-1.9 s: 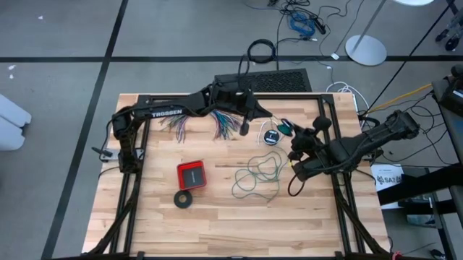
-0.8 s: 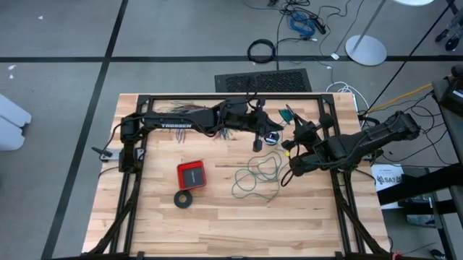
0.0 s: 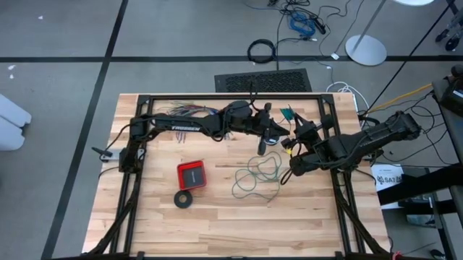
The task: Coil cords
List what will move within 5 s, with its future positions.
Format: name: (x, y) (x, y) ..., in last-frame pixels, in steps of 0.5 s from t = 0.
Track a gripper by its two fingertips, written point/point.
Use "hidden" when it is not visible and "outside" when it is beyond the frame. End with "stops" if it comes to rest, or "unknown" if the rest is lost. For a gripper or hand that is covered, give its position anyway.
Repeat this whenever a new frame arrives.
spool of green wire: (287, 113) (287, 114) (291, 114) (297, 113) (298, 115) (297, 117) (297, 118) (297, 118) (298, 122) (301, 131) (303, 136)
robot's left gripper: (289, 133)/(289, 134) (290, 130)/(290, 130) (290, 123)/(290, 125) (287, 119)/(287, 126) (287, 134)/(285, 140) (289, 139)/(287, 146) (296, 134)/(296, 142) (296, 134)/(297, 140) (293, 134)/(293, 134) (286, 131)/(286, 131) (283, 134)/(283, 135)
robot's right gripper: (295, 114)/(295, 114) (294, 114)/(294, 114) (297, 115)/(297, 115) (303, 114)/(303, 114) (303, 117)/(303, 117) (301, 120)/(301, 120) (300, 120)/(300, 120) (300, 121)/(300, 121) (303, 120)/(303, 120) (302, 132)/(302, 132) (305, 133)/(305, 133)

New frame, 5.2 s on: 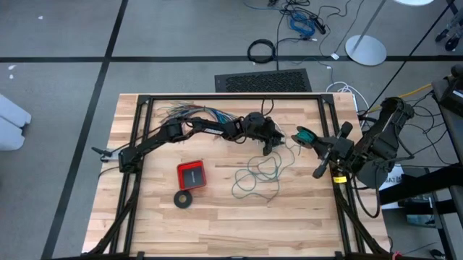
spool of green wire: (304, 137) (306, 143) (308, 146) (309, 148) (309, 146) (310, 143) (308, 140) (305, 136) (302, 132) stops
robot's left gripper: (284, 137)/(284, 143) (288, 138)/(286, 149) (279, 142)/(277, 153) (262, 145)/(258, 156) (272, 137)/(266, 148) (298, 142)/(295, 157) (300, 138)/(299, 153) (299, 138)/(299, 153) (295, 129)/(295, 143) (296, 134)/(295, 148) (298, 140)/(297, 154)
robot's right gripper: (306, 135)/(306, 135) (308, 141)/(308, 141) (309, 141)/(309, 141) (310, 148)/(310, 148) (311, 148)/(311, 148) (313, 143)/(313, 143) (307, 134)/(307, 134) (306, 129)/(306, 129) stops

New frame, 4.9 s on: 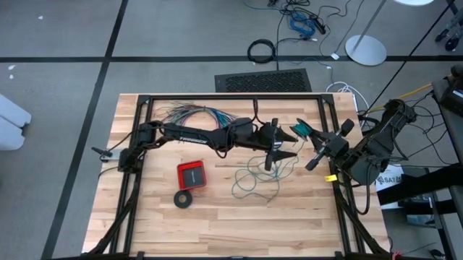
spool of green wire: (301, 129) (301, 126) (300, 128) (299, 130) (293, 136) (289, 136) (285, 134) (283, 133) (282, 130) (282, 126) (281, 125)
robot's left gripper: (298, 141)/(297, 155) (298, 139)/(299, 154) (297, 136)/(298, 146) (296, 137)/(296, 140) (289, 122)/(289, 122) (282, 118)/(282, 118) (276, 118)/(276, 118) (272, 122)/(272, 122) (274, 128)/(274, 128) (276, 136)/(276, 136) (280, 139)/(280, 140)
robot's right gripper: (306, 127)/(306, 127) (305, 125)/(305, 125) (304, 126)/(304, 126) (303, 128)/(303, 128) (299, 134)/(299, 134) (294, 134)/(294, 134) (294, 132)/(294, 132) (293, 132)/(293, 132) (292, 128)/(292, 128) (291, 123)/(291, 123) (288, 124)/(288, 124)

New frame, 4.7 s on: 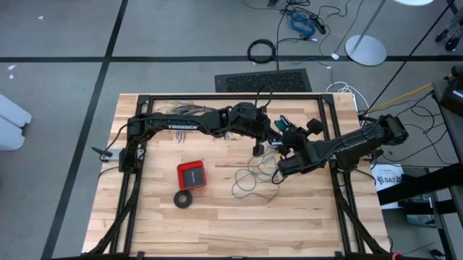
spool of green wire: (282, 124) (280, 125) (280, 124) (281, 121) (284, 118) (288, 114) (297, 110) (301, 110) (301, 113) (302, 120) (302, 130)
robot's left gripper: (280, 136)/(280, 137) (281, 143)/(280, 143) (284, 136)/(283, 144) (285, 135)/(285, 144) (285, 137)/(285, 147) (286, 138)/(286, 148) (291, 145)/(292, 155) (295, 143)/(296, 153) (295, 135)/(296, 146) (294, 134)/(294, 142) (292, 130)/(292, 136)
robot's right gripper: (291, 123)/(291, 123) (287, 124)/(287, 124) (287, 124)/(287, 124) (288, 122)/(288, 122) (289, 118)/(289, 118) (291, 116)/(291, 116) (301, 110)/(301, 110) (303, 111)/(303, 111) (300, 116)/(300, 116) (301, 123)/(301, 123) (301, 132)/(301, 132)

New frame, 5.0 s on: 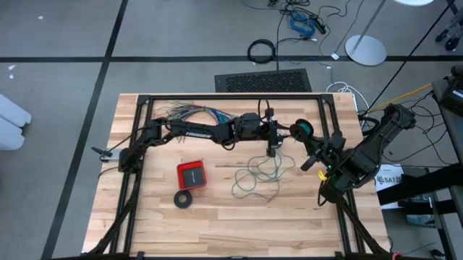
spool of green wire: (302, 130) (301, 134) (300, 138) (301, 142) (300, 146) (297, 149) (294, 152) (292, 153) (292, 154) (291, 155) (289, 156)
robot's left gripper: (292, 130)/(292, 136) (289, 145)/(285, 157) (282, 141)/(278, 155) (287, 128)/(284, 143) (285, 137)/(280, 151) (287, 138)/(284, 152) (287, 151)/(283, 162) (287, 154)/(284, 160) (285, 158)/(285, 158) (284, 159)/(284, 159) (281, 161)/(281, 161)
robot's right gripper: (301, 132)/(301, 132) (300, 135)/(300, 135) (303, 138)/(303, 138) (307, 142)/(307, 142) (305, 148)/(305, 148) (303, 149)/(303, 149) (299, 152)/(299, 152) (296, 152)/(296, 152) stops

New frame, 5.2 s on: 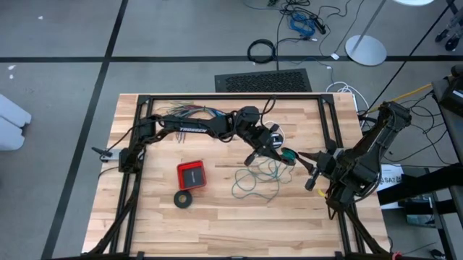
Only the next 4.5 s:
spool of green wire: (288, 157) (288, 157) (288, 153) (289, 145) (290, 139) (288, 136) stops
robot's left gripper: (280, 162)/(280, 162) (280, 163)/(280, 163) (281, 161)/(281, 162) (275, 141)/(271, 147) (285, 149)/(284, 156) (285, 155)/(285, 160) (287, 157)/(288, 164) (287, 155)/(288, 164) (290, 159)/(291, 165) (289, 159)/(290, 164)
robot's right gripper: (297, 155)/(299, 152) (296, 157)/(297, 154) (295, 153)/(295, 153) (297, 149)/(297, 149) (298, 138)/(298, 138) (297, 136)/(297, 136) stops

